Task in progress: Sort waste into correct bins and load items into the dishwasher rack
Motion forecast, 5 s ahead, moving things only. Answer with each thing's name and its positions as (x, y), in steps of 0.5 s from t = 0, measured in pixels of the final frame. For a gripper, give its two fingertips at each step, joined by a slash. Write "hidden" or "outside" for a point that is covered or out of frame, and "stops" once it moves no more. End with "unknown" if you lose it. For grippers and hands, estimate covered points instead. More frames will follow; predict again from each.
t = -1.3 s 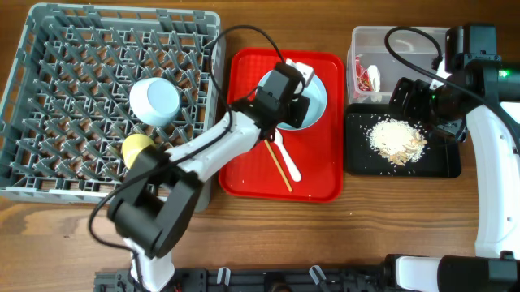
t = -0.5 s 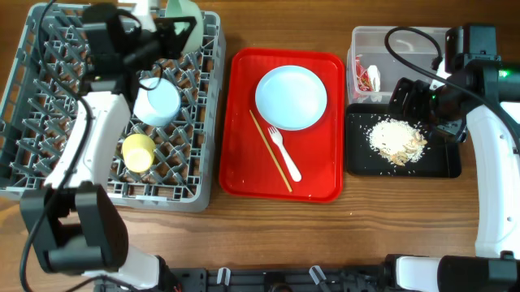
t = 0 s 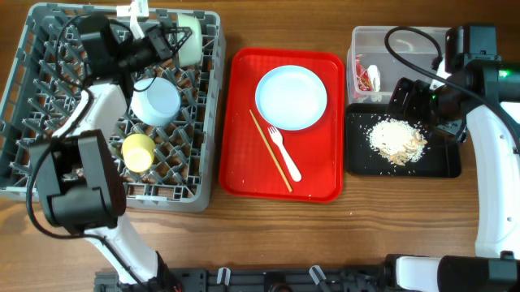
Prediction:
pale green bowl: (188, 40) (179, 46) (170, 52) (162, 57) stops
wooden chopstick: (271, 151) (271, 151) (271, 151) (271, 151) (271, 151) (271, 151) (271, 151) (271, 151) (265, 152) (256, 155) (255, 154)
robot's left gripper: (191, 33)/(191, 33) (166, 37)/(167, 35) (119, 49)/(125, 34) (124, 58)/(137, 38) (195, 99)/(230, 89) (229, 128)/(268, 121) (243, 146)/(273, 136) (248, 158)/(277, 152) (248, 161)/(272, 157) (255, 161)/(262, 160) (258, 160)/(261, 159)

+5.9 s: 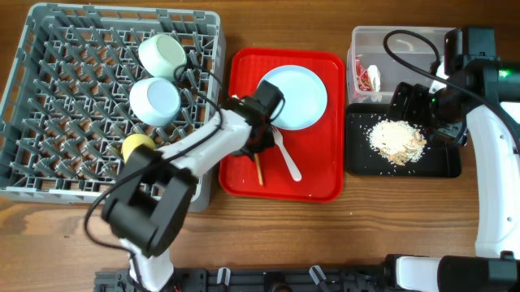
wooden chopstick: (253, 138) (228, 102) (199, 87) (201, 98) stops
robot's left gripper: (256, 144)/(256, 144) (229, 111)/(229, 111) (196, 92)/(196, 92) (188, 92)/(206, 93) (244, 109)/(267, 109) (273, 142)/(292, 142) (269, 140)/(287, 139) (271, 139)/(280, 139) (271, 140)/(275, 140) (272, 141)/(275, 141) (276, 143)/(278, 143)

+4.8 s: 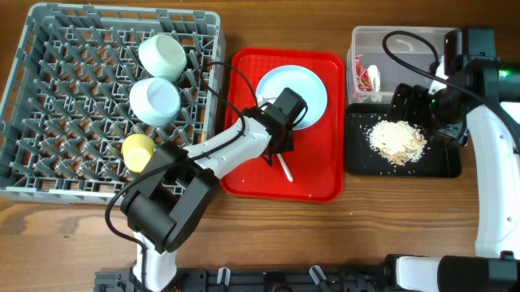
white plastic fork: (279, 155) (273, 147) (234, 124) (204, 108) stops
light blue plate: (291, 97) (291, 97) (291, 97) (291, 97) (291, 97) (291, 97) (291, 97) (288, 99) (281, 102) (270, 108) (269, 107)
robot's left gripper: (274, 143)/(277, 143) (276, 142)/(276, 142) (228, 98)/(228, 98) (198, 87)/(198, 87) (194, 91)/(208, 98) (217, 78)/(240, 88) (293, 95)/(312, 109) (298, 120)/(316, 134) (294, 133)/(299, 137) (296, 134)/(296, 134) (298, 127)/(298, 127)

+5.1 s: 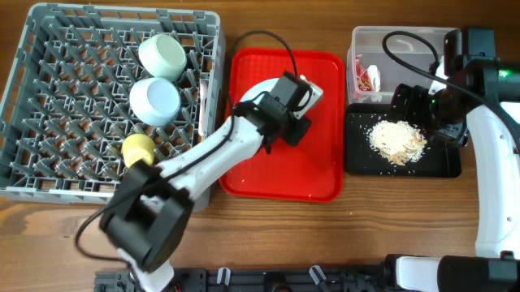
light blue plate: (270, 106) (243, 71) (211, 50) (205, 60) stops
robot's left gripper: (300, 121)/(300, 121) (274, 70)/(274, 70) (214, 35)/(214, 35) (205, 45)/(208, 43) (191, 46)/(199, 43) (155, 98)/(180, 88) (141, 140)/(180, 125) (150, 143)/(193, 139) (142, 163)/(187, 164) stops
robot's right gripper: (390, 116)/(435, 132) (390, 116)/(435, 132) (390, 116)/(435, 132) (390, 116)/(435, 132) (389, 116)/(434, 132) (366, 66)/(408, 73) (361, 83)/(404, 88) (375, 120)/(422, 122) (385, 143)/(435, 144) (381, 140)/(430, 142) (389, 141)/(440, 141)

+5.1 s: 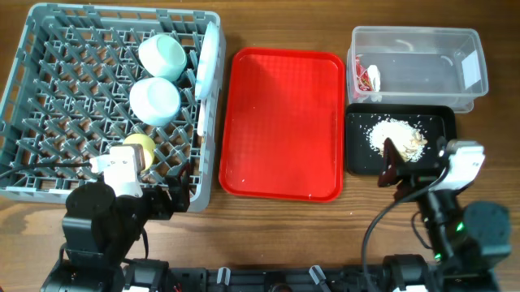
robot's left gripper: (142, 163)/(188, 164) (142, 163)/(188, 164) (142, 163)/(188, 164) (142, 163)/(188, 164) (142, 163)/(188, 164) (140, 163)/(186, 164) (118, 155)/(164, 151) (120, 145)/(166, 145) (133, 156)/(175, 153) stops
robot's right gripper: (385, 141)/(434, 139) (376, 144)/(424, 136) (360, 153)/(404, 145) stops

